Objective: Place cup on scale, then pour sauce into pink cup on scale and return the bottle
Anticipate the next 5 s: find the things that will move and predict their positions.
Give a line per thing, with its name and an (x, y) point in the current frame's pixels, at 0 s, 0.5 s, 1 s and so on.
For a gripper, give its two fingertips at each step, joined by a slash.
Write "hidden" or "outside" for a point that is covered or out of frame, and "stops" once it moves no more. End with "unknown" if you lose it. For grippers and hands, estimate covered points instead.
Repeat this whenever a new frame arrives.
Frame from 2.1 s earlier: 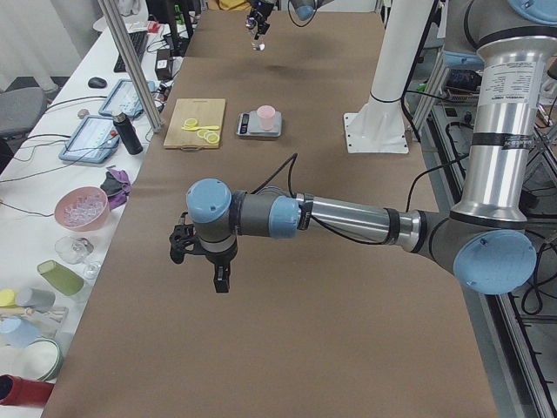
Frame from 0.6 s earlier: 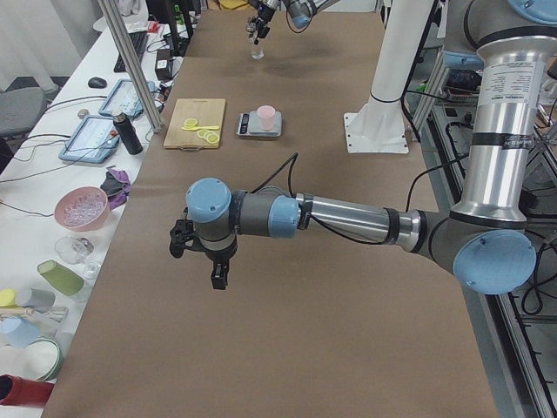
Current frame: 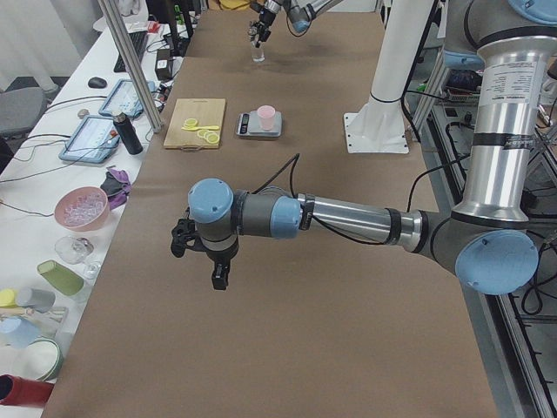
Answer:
clear glass sauce bottle: (256, 46) (257, 48) (259, 49) (260, 51) (262, 51) stops
robot's right gripper: (257, 50)/(252, 46) (258, 52)/(252, 47) (261, 53)/(254, 49) (264, 55)/(256, 51) (266, 56)/(257, 52) (268, 56)/(259, 53) stops

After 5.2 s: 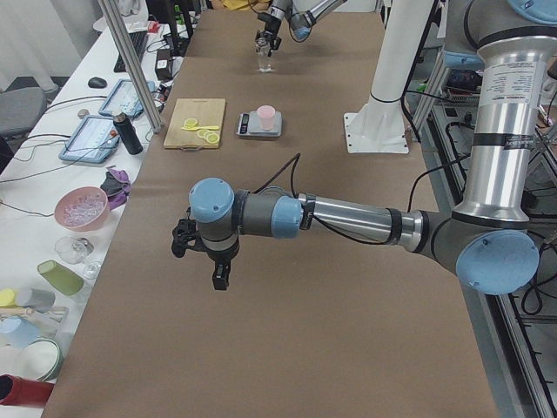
robot's right gripper: (269, 59)/(259, 55) (272, 59)/(260, 54) (274, 57)/(262, 53) (278, 52)/(266, 49) (280, 44)/(268, 41) (275, 33)/(265, 30) (267, 21)/(262, 17) (263, 13)/(263, 9) stops

